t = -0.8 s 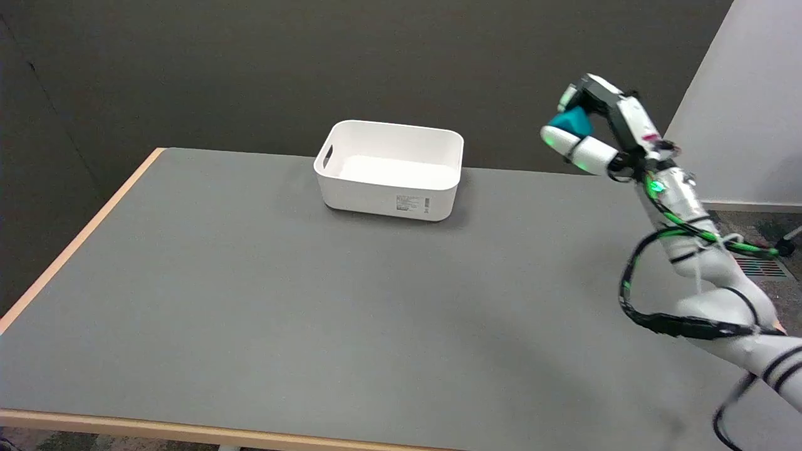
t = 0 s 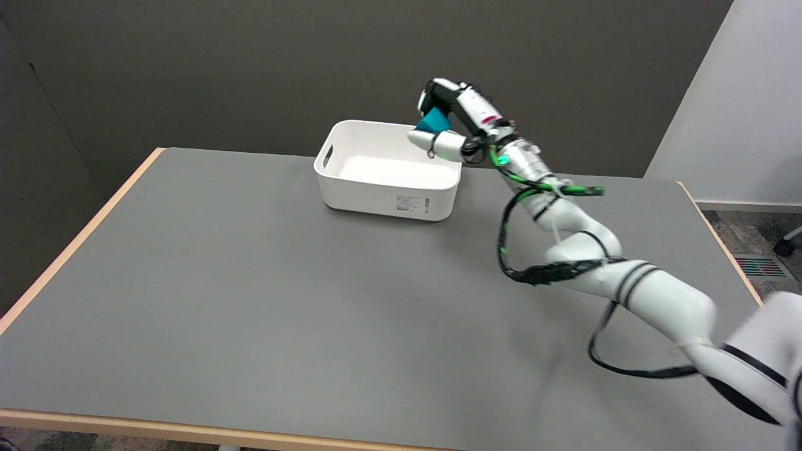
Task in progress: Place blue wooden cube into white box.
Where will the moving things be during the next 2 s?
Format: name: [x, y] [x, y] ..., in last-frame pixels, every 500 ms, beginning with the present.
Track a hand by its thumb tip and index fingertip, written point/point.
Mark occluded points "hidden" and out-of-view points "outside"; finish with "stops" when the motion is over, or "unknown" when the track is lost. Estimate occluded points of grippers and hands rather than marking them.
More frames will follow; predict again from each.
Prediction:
blue wooden cube: [434, 123] [420, 125] [426, 180] [432, 194] [434, 195]
white five-fingered robot hand: [411, 135]/[422, 111] [400, 138]/[409, 116] [377, 133]/[388, 91] [379, 119]/[397, 74] [480, 116]/[502, 90]

